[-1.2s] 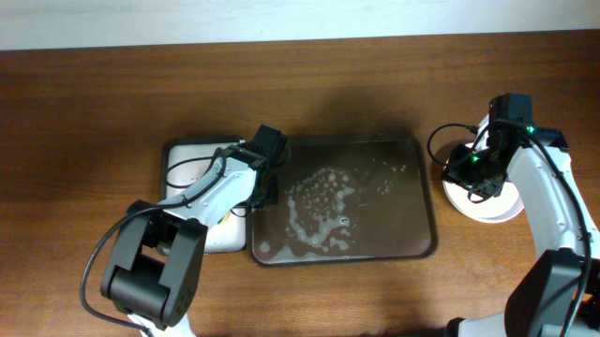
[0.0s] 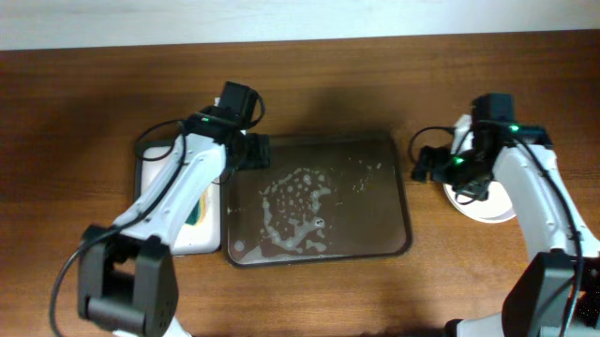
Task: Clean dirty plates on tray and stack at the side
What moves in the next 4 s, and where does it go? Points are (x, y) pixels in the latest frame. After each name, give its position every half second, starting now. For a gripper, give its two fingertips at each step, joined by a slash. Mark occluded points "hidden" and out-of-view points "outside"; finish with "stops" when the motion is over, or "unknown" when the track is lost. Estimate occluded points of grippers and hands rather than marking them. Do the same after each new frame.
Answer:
robot's left gripper: (216, 160)/(259, 156) (183, 230)/(232, 220) (143, 243)/(198, 232) (143, 243)/(197, 231) (143, 243)/(197, 232) (143, 243)/(197, 232) (136, 248)/(187, 232) (141, 211)/(192, 205) (155, 215)/(205, 214)
robot's right gripper: (411, 177)/(452, 190) (393, 243)/(438, 246) (429, 227)/(483, 222) (443, 220)/(501, 215) (422, 197)/(472, 191) (418, 204)/(466, 202) stops

